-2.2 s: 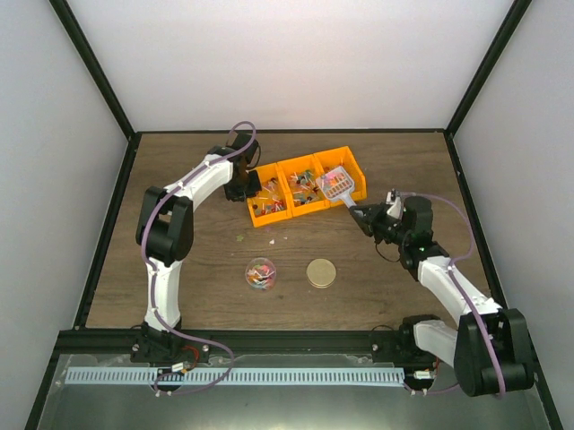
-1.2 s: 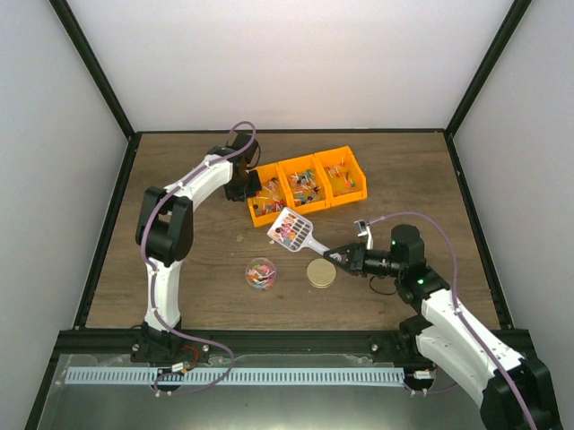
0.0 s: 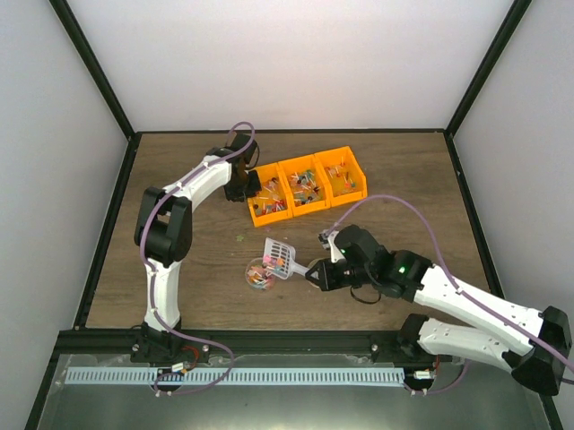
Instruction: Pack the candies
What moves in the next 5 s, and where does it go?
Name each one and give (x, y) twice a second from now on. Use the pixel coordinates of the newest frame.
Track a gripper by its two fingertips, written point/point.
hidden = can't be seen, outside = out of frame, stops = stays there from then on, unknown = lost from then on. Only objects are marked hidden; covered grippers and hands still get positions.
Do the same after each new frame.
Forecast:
orange three-compartment candy bin: (306, 186) (306, 186) (306, 186) (305, 188) (300, 193) stops
grey slotted scoop: (288, 260) (286, 261) (286, 255) (324, 214) (375, 199) (380, 215) (380, 218) stops
robot's left gripper: (249, 197)/(251, 196) (248, 197)/(251, 196) (248, 197)/(251, 196) (246, 195)/(248, 195) (241, 197)/(244, 197) (233, 201)/(242, 201) (226, 200)/(243, 200) (216, 189)/(246, 188) (204, 199)/(234, 190) (195, 218)/(225, 207) (193, 228)/(222, 216)
robot's right gripper: (307, 276)/(309, 276) (301, 276)/(303, 275) (296, 278)/(299, 277) (345, 235)/(347, 235) (386, 213)/(387, 215) (385, 224)/(386, 230) (388, 227)/(396, 243) (394, 239)/(410, 258) (333, 248)/(366, 256) (307, 269)/(341, 268) (305, 276)/(338, 273)

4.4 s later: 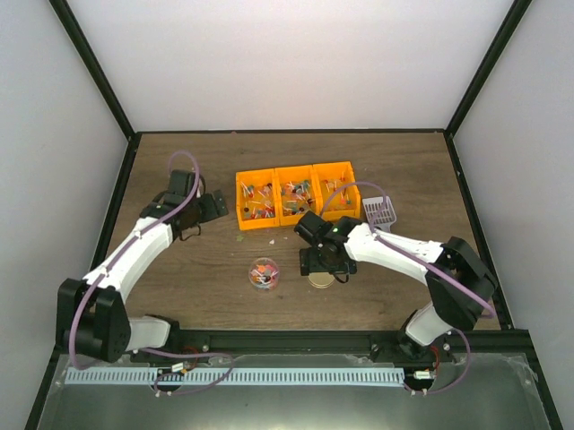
gold round lid: (321, 272) (321, 272) (321, 272) (321, 272) (322, 272) (323, 270) (313, 260) (283, 257) (267, 269) (264, 276) (262, 274)
robot's left gripper: (196, 213)/(226, 202) (193, 227)/(222, 215) (192, 231)/(221, 220) (192, 235)/(221, 224) (194, 236)/(222, 225) (194, 236)/(223, 224) (195, 239)/(223, 227) (195, 239)/(223, 227) (190, 250)/(219, 237) stops
robot's right gripper: (307, 269)/(341, 267) (305, 275)/(338, 272) (305, 277)/(337, 273) (306, 274)/(338, 271) (307, 273)/(337, 270) (310, 272)/(338, 269) (300, 256)/(329, 252) (267, 260)/(296, 250) (251, 273)/(279, 259) (250, 282)/(277, 266) (248, 280)/(274, 263)

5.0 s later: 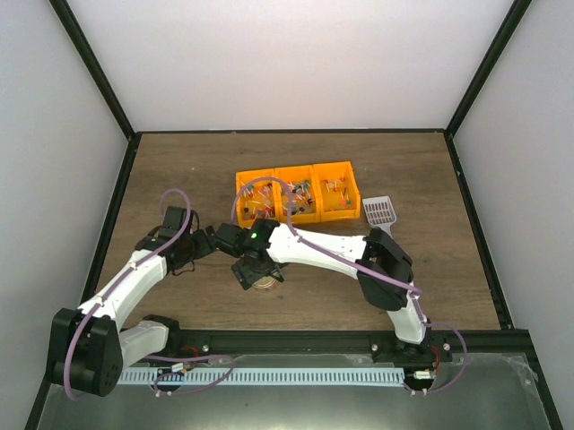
clear round candy jar: (264, 273) (264, 273) (264, 273) (264, 273) (264, 273) (264, 273) (264, 273) (264, 273) (264, 273) (268, 273) (286, 272)
gold round lid: (262, 274) (264, 272) (264, 272) (264, 272) (264, 272) (264, 272) (264, 272) (264, 272) (264, 271) (268, 270) (286, 270)
robot's left gripper: (190, 253)/(218, 240) (191, 254)/(219, 241) (191, 254)/(219, 241) (191, 254)/(219, 241) (191, 254)/(219, 241) (191, 254)/(219, 241) (191, 254)/(219, 241) (191, 254)/(220, 241) (215, 261)/(226, 257) (245, 280)/(254, 279) (253, 272)/(271, 269)
robot's right gripper: (248, 279)/(274, 263) (250, 277)/(277, 261) (249, 278)/(278, 260) (248, 272)/(275, 257) (253, 278)/(279, 264) (251, 274)/(274, 260) (257, 270)/(274, 262) (258, 263)/(276, 256) (278, 247)/(293, 244) (286, 245)/(301, 244) (291, 243)/(309, 243)

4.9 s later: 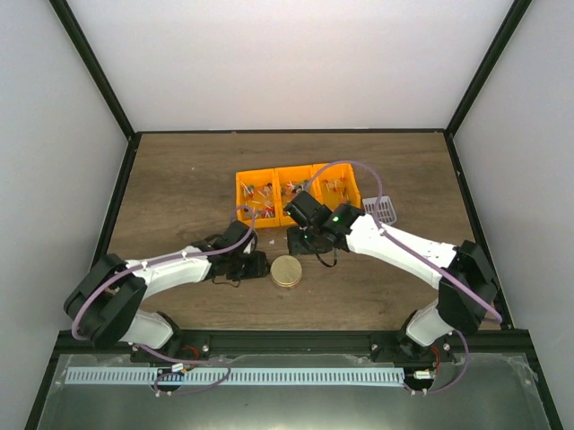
robot's left gripper: (254, 272)/(271, 270) (246, 279)/(263, 266) (252, 297)/(257, 279) (266, 287)/(269, 255) (276, 279)/(281, 248) (253, 263)/(263, 233) (204, 227)/(225, 202) (159, 186)/(184, 171) (164, 182)/(198, 177) (205, 197)/(233, 214) (233, 221)/(257, 244)
robot's right gripper: (289, 245)/(306, 244) (296, 241)/(317, 242) (298, 242)/(319, 243) (299, 242)/(320, 243) (300, 244)/(322, 245) (302, 237)/(324, 239) (305, 230)/(328, 233) (305, 227)/(328, 230) (305, 228)/(329, 230) (306, 232)/(330, 234) (309, 233)/(332, 234)

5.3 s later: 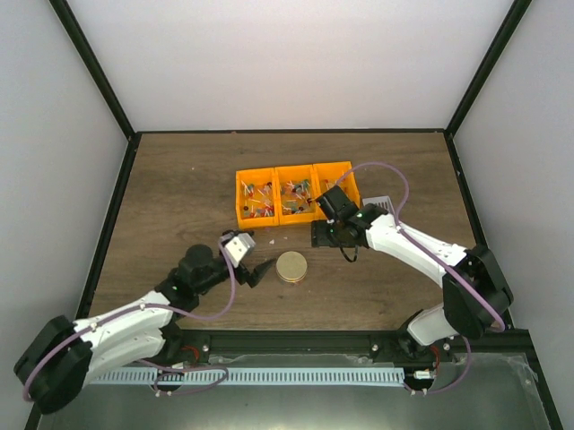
robot's left gripper: (256, 234)/(276, 261) (265, 261)/(283, 289) (270, 266)/(288, 292) (285, 257)/(304, 283) stops
robot's right gripper: (313, 236)/(336, 237) (320, 240)/(343, 240) (321, 239)/(345, 238) (324, 237)/(347, 236) (326, 236)/(349, 235) (324, 238)/(347, 236) (321, 238)/(343, 236) (301, 240)/(307, 239) (299, 250)/(301, 250) (300, 251)/(300, 251) (305, 258)/(305, 258)

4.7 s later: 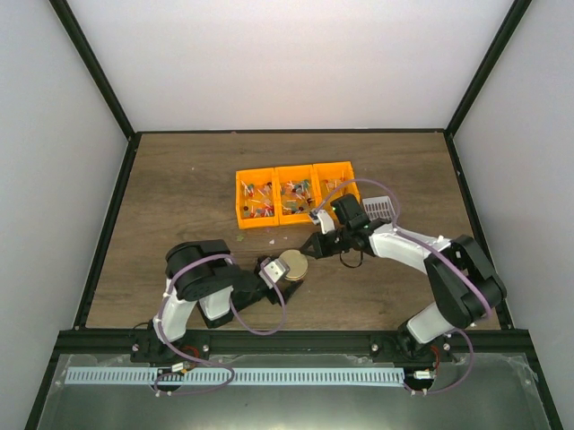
robot's right gripper: (301, 253)/(301, 253) (308, 269)/(308, 269) (303, 247)/(307, 247) (296, 247)/(300, 246) (288, 251)/(291, 250) (288, 251)/(292, 249) (288, 251)/(292, 250) (291, 252)/(291, 252) (297, 257)/(297, 257) (306, 282)/(306, 282) (292, 242)/(296, 241)

